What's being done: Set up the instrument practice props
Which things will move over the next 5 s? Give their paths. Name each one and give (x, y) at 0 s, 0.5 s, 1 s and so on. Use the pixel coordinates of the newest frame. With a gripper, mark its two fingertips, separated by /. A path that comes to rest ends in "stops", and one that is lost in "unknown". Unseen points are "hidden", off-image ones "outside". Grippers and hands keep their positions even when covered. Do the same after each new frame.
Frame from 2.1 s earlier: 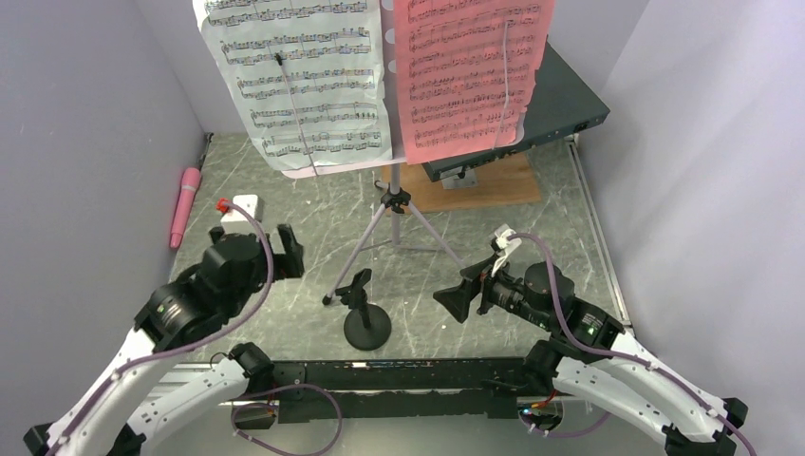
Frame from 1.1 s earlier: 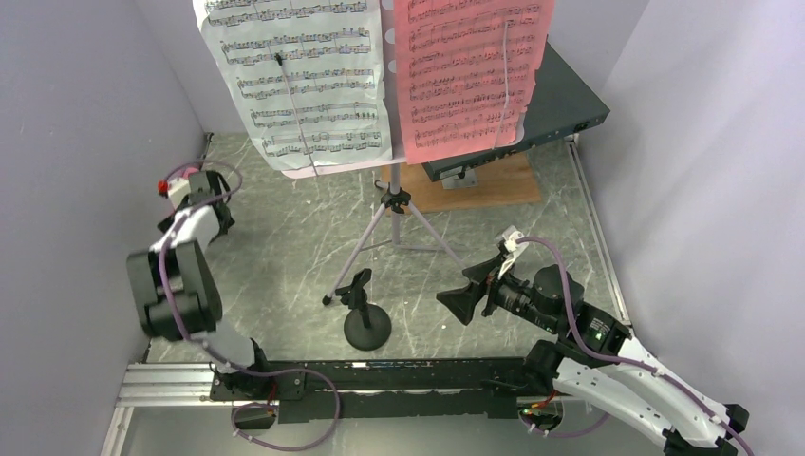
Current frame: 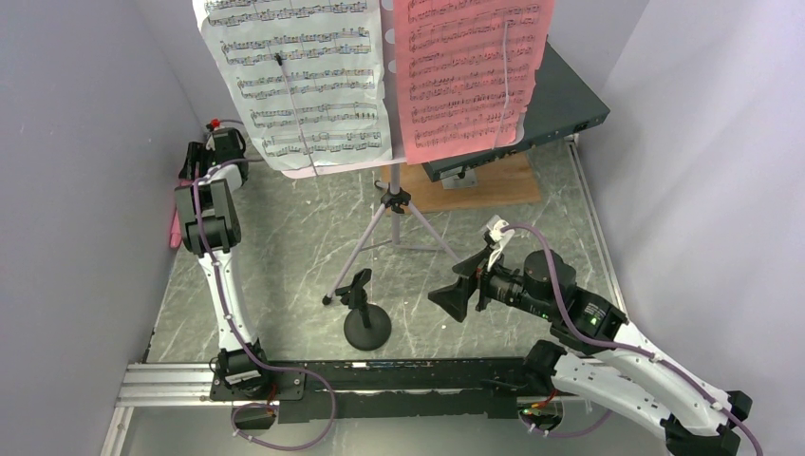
pink toy microphone: (184, 208) (184, 208) (184, 208) (182, 212) (180, 218) (179, 219) (178, 222) (178, 227) (181, 229) (192, 241) (188, 229)
robot's left gripper: (181, 178)/(202, 181) (184, 181)/(200, 183) (187, 182)/(199, 183) (229, 194)/(230, 194) (204, 194)/(227, 198) (186, 181)/(210, 186) (178, 184)/(197, 189) (181, 192)/(192, 195) (186, 183)/(198, 185) (173, 195)/(190, 189) (153, 204)/(175, 197)
robot's right gripper: (429, 294)/(452, 268) (430, 294)/(453, 267) (431, 294)/(454, 268) (424, 292)/(447, 267) (424, 293)/(447, 267) (426, 291)/(449, 265) (425, 291)/(448, 265) (426, 291)/(449, 265) (429, 292)/(451, 265) (427, 287)/(450, 260) (422, 278)/(446, 250)

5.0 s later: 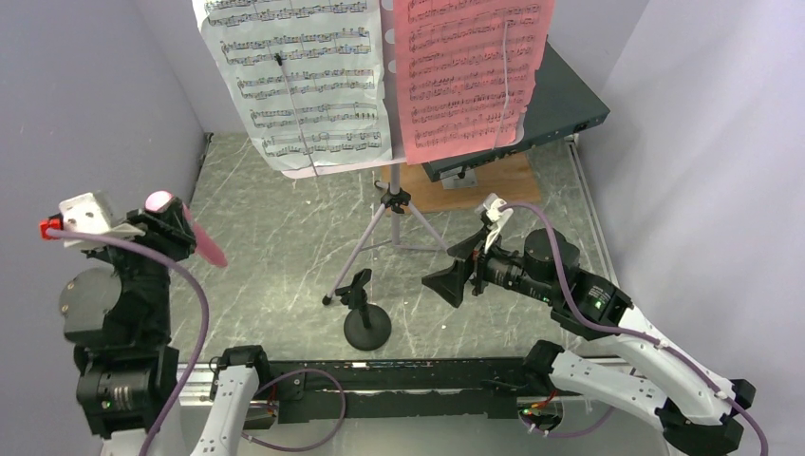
pink toy microphone: (185, 228) (257, 248) (289, 248) (319, 232) (391, 211) (407, 218) (393, 214) (401, 208) (422, 207) (442, 213) (461, 233)
robot's left gripper: (154, 204)/(175, 197) (237, 223)/(256, 237) (279, 221)/(289, 238) (283, 213)/(293, 230) (303, 204)/(312, 236) (310, 203)/(311, 234) (333, 206)/(335, 229) (394, 247)/(396, 273) (429, 266)/(435, 284) (445, 276)/(448, 287) (454, 296)/(454, 308)
robot's right gripper: (423, 278)/(447, 251) (400, 280)/(417, 247) (308, 278)/(324, 231) (299, 266)/(304, 252) (381, 226)/(386, 216) (384, 231)/(387, 222) (371, 224)/(376, 216) (371, 221)/(376, 212) (400, 220)/(403, 211) (417, 238)/(427, 215) (436, 229)/(444, 214)

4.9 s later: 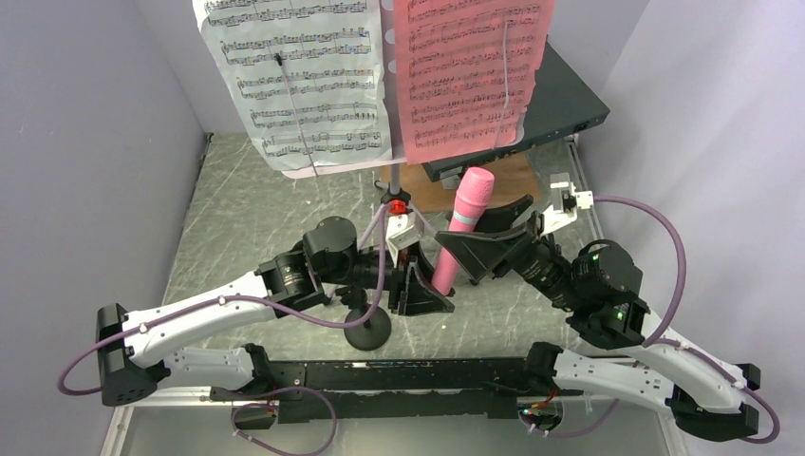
pink toy microphone: (462, 232) (461, 240) (464, 244) (451, 247) (440, 250) (431, 251) (395, 241) (371, 239) (364, 253) (362, 264) (364, 271)
robot's left gripper: (453, 294)/(454, 306) (434, 286)/(440, 323) (341, 281)/(366, 307) (336, 284)/(362, 311) (350, 281)/(368, 304) (346, 281)/(367, 306) (347, 294)/(355, 304) (353, 294)/(360, 307) (355, 294)/(362, 308) (355, 296)/(362, 310) (349, 281)/(366, 312)
robot's right gripper: (435, 232)/(445, 213) (437, 230)/(443, 220) (452, 233)/(458, 222) (429, 238)/(436, 227) (418, 242)/(425, 230) (413, 243)/(420, 231) (374, 239)/(382, 225) (353, 237)/(361, 222) (346, 261)/(350, 246) (345, 277)/(345, 261) (350, 286)/(349, 270)

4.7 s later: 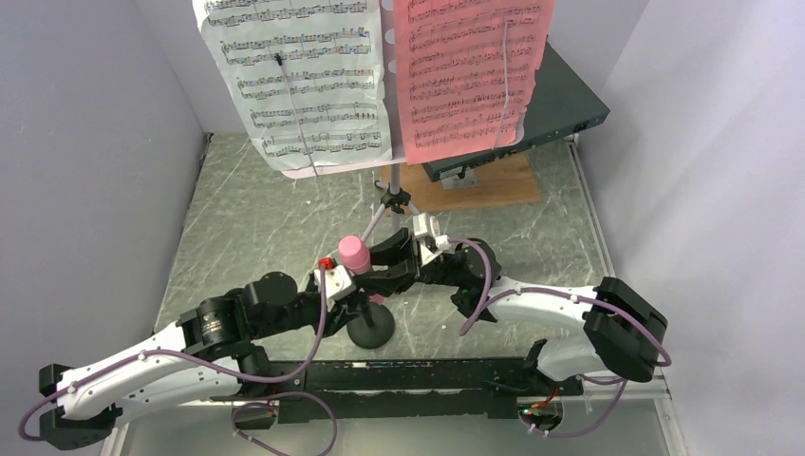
pink toy microphone: (361, 267) (366, 274) (366, 277) (360, 276) (366, 281) (375, 284) (372, 279) (376, 280) (381, 280) (383, 276) (382, 271)
robot's left gripper: (354, 296)/(361, 310) (342, 278)/(361, 310) (357, 296)/(368, 315) (359, 300)/(365, 311) (356, 295)/(363, 307) (360, 293)/(371, 314) (357, 281)/(377, 312) (369, 286)/(376, 296) (372, 284)/(380, 294) (375, 276)/(381, 288) (375, 274)/(381, 287)
robot's right gripper: (345, 280)/(345, 264) (351, 289)/(351, 273) (353, 288)/(353, 272) (348, 296)/(347, 280) (345, 297)/(341, 273) (356, 297)/(360, 255) (393, 286)/(410, 250) (392, 328)/(406, 306) (369, 331)/(384, 311) (371, 328)/(388, 311) (370, 322)/(389, 307)

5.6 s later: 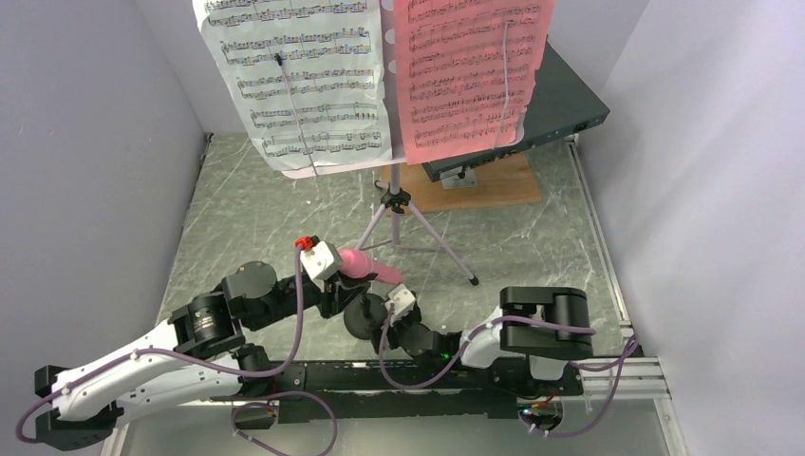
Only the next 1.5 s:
pink toy microphone: (370, 267) (366, 255) stops
robot's left gripper: (363, 270)/(371, 283) (341, 253)/(365, 284) (285, 245)/(312, 279) (223, 236)/(251, 267)
robot's right gripper: (363, 326)/(388, 306) (364, 326)/(392, 299) (404, 291)/(439, 272) (463, 210)/(510, 205)

